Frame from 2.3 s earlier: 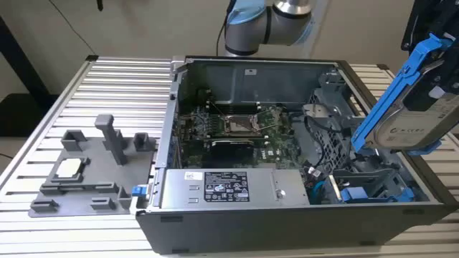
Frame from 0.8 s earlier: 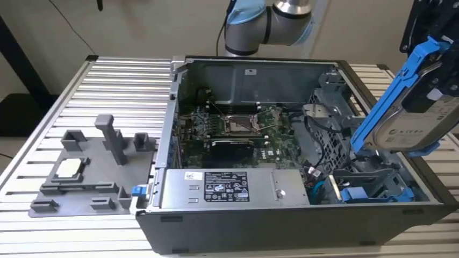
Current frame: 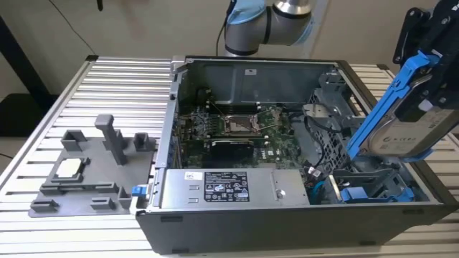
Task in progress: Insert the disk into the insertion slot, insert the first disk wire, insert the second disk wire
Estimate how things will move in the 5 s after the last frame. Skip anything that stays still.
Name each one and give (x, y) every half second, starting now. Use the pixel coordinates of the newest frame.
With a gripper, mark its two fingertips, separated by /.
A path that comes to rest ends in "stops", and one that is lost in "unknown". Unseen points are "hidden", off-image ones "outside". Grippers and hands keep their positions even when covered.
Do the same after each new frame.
hard disk in blue caddy: (412, 113) (408, 118) (405, 124) (401, 129) (397, 134) (393, 139) (389, 144) (387, 148) (384, 151) (382, 155) (379, 158)
gripper: (394, 107)/(405, 120) (390, 113)/(401, 125) (387, 118)/(397, 131) (383, 123)/(393, 136) (380, 128)/(389, 141) (377, 133)/(386, 146) (376, 138)/(384, 150) (374, 142)/(382, 155) (371, 146)/(379, 159) (368, 150)/(376, 163) (365, 154)/(373, 167)

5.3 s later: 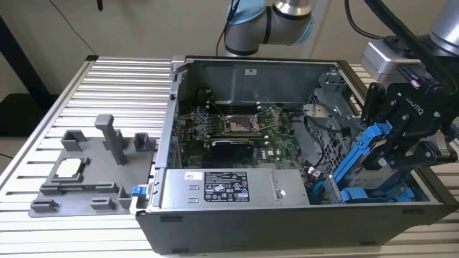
hard disk in blue caddy: (378, 161) (376, 164) (374, 167) (372, 169) (368, 175) (360, 189) stops
gripper: (364, 156)/(371, 169) (361, 160)/(368, 172) (358, 163)/(365, 176) (357, 166)/(363, 178) (357, 166)/(363, 178) (355, 162)/(366, 182) (354, 160)/(367, 183) (358, 156)/(371, 179) (362, 149)/(377, 173) (365, 145)/(380, 169) (366, 145)/(381, 169)

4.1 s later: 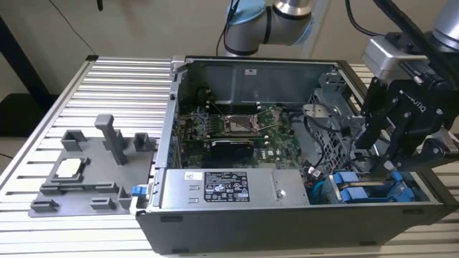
gripper: (363, 148)/(378, 172) (365, 145)/(380, 169) (366, 145)/(382, 169) (372, 145)/(388, 169) (379, 145)/(395, 169) (385, 145)/(402, 169) (390, 145)/(407, 168) (394, 143)/(412, 166) (398, 141)/(416, 163) (402, 138)/(420, 160) (401, 138)/(420, 160)

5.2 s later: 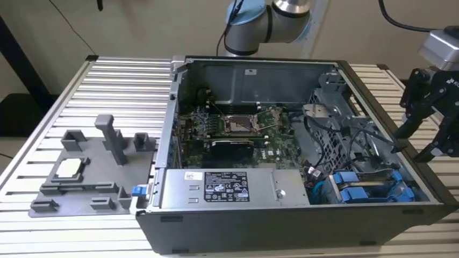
gripper: (402, 138)/(421, 160) (399, 140)/(419, 161) (399, 140)/(419, 161) (398, 139)/(418, 160) (393, 135)/(412, 155) (392, 136)/(411, 157) (394, 139)/(413, 160) (394, 140)/(413, 161) (394, 141)/(412, 160) (397, 146)/(407, 156) (399, 148)/(405, 154)

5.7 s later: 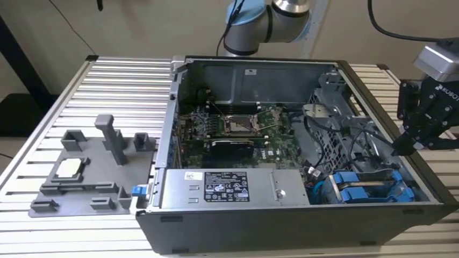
black disk wire: (371, 133) (369, 136) (366, 138) (364, 140) stops
gripper: (400, 149)/(404, 153) (395, 150)/(399, 154) (385, 152)/(389, 156) (383, 156)/(387, 160) (385, 160)/(389, 165) (385, 163)/(389, 168) (383, 164)/(387, 169) stops

